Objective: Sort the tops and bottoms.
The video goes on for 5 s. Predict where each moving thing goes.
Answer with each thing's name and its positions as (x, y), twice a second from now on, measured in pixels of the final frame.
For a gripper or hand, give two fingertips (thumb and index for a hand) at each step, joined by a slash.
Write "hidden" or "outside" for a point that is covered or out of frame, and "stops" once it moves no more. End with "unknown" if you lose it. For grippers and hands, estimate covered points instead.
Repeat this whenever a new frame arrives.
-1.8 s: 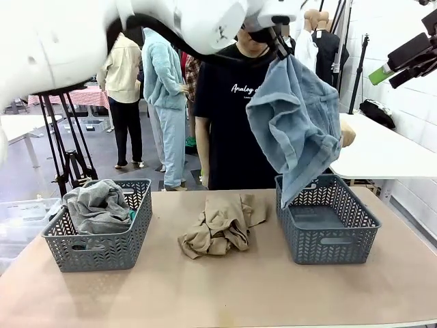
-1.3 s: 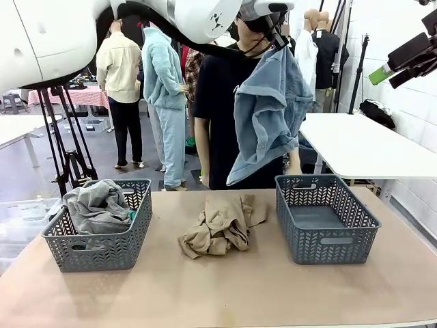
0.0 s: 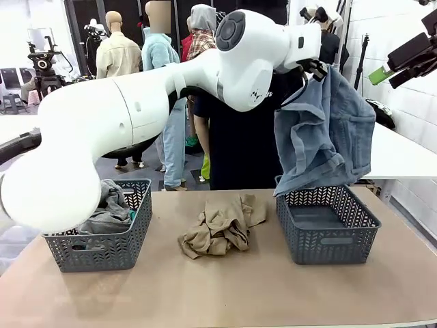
blue denim shorts: (324, 135) (322, 167) (320, 186) (318, 198) (318, 208) stops
robot's left gripper: (323, 67)/(323, 67) (329, 108)/(328, 108) (326, 131)/(326, 131) (328, 162)/(328, 162) (329, 204)/(329, 204) (327, 219)/(327, 219) (331, 214)/(322, 210) (335, 209)/(317, 199) (336, 211)/(315, 199) (336, 211)/(315, 199) (330, 205)/(308, 193)

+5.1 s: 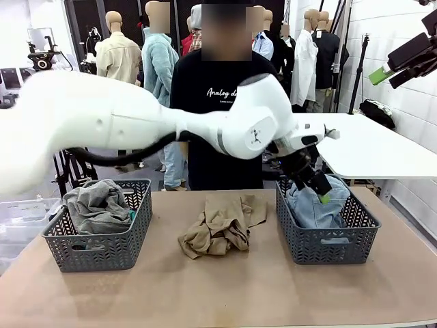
robot's left gripper: (326, 201)/(304, 188) (286, 186)/(260, 172) (272, 186)/(245, 171) (257, 176)/(230, 162) (185, 146)/(157, 133) (148, 142)/(122, 131) (151, 145)/(125, 135) stops
robot's right gripper: (389, 86)/(370, 82) (389, 86)/(370, 82) (389, 86)/(371, 82) (390, 86)/(371, 82) (390, 86)/(371, 82) (390, 86)/(371, 82) (390, 86)/(371, 82) (379, 59)/(362, 60) (298, 116)/(285, 116) (280, 148)/(269, 149) (281, 142)/(270, 142)

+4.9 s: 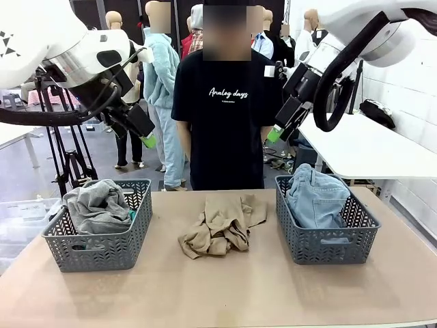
khaki shirt: (223, 225) (223, 225) (223, 225) (223, 225) (223, 225) (223, 225) (223, 225) (223, 225) (222, 225) (221, 216) (220, 188)
robot's right gripper: (282, 140)/(270, 141) (256, 178)/(245, 180) (240, 211)/(229, 216) (236, 220)/(225, 225) (235, 218)/(225, 227) (234, 218)/(224, 229) (232, 225)/(223, 236) (232, 229)/(226, 235) (228, 231)/(227, 232) (222, 182)/(222, 182) (237, 112)/(236, 113)

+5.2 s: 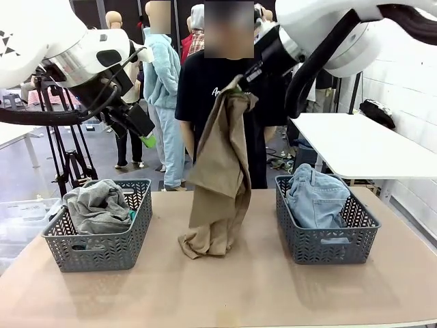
khaki shirt: (220, 176) (208, 162) stops
hand on the left: outside outside outside outside outside outside (107, 149)/(101, 152) (88, 118)/(79, 126) (96, 122)/(91, 134) (96, 129)/(92, 141) (97, 129)/(93, 143)
robot's left gripper: (151, 143)/(125, 133) (151, 143)/(125, 133) (151, 143)/(125, 133) (151, 143)/(125, 133) (151, 143)/(125, 133) (151, 143)/(125, 133) (151, 143)/(125, 133) (151, 143)/(125, 133) (151, 143)/(125, 133) (144, 137)/(117, 126) (46, 90)/(11, 76)
robot's right gripper: (234, 93)/(234, 93) (223, 67)/(222, 67) stops

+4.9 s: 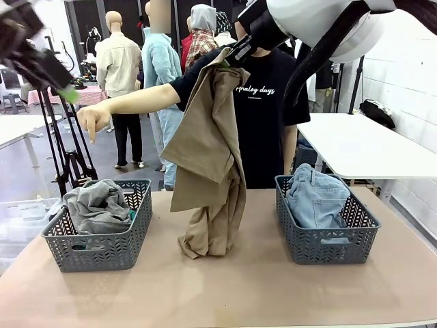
khaki shirt: (208, 161) (208, 161) (208, 160) (193, 144) (155, 108) (113, 86) (102, 81) (94, 87) (87, 105) (102, 128) (107, 146)
hand on the left: (97, 129)/(93, 143) (98, 130)/(95, 143) (99, 130)/(95, 143) (99, 128)/(96, 141) (99, 125)/(96, 137) (102, 123)/(99, 133) (102, 122)/(99, 132) outside (191, 142)/(192, 149) (210, 183)/(207, 188) (211, 184)/(208, 189)
robot's left gripper: (69, 97)/(37, 84) outside outside stops
robot's right gripper: (223, 67)/(222, 67) (222, 67)/(222, 67) (222, 67)/(222, 67) (205, 38)/(204, 39) outside outside outside outside outside outside (95, 39)/(95, 40)

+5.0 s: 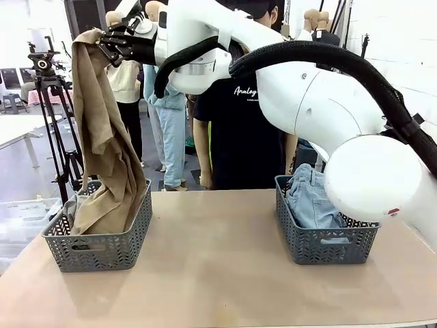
khaki shirt: (107, 146) (106, 143) (104, 178) (106, 198) (106, 200) (104, 210) stops
robot's right gripper: (95, 39)/(95, 40) (96, 36)/(96, 37) (105, 89)/(104, 89) (111, 143)/(110, 143) (113, 148)/(112, 148) (114, 204)/(114, 204) (111, 202)/(111, 202) (106, 186)/(100, 187) (119, 162)/(101, 166) (130, 167)/(108, 173) (131, 170)/(109, 175)

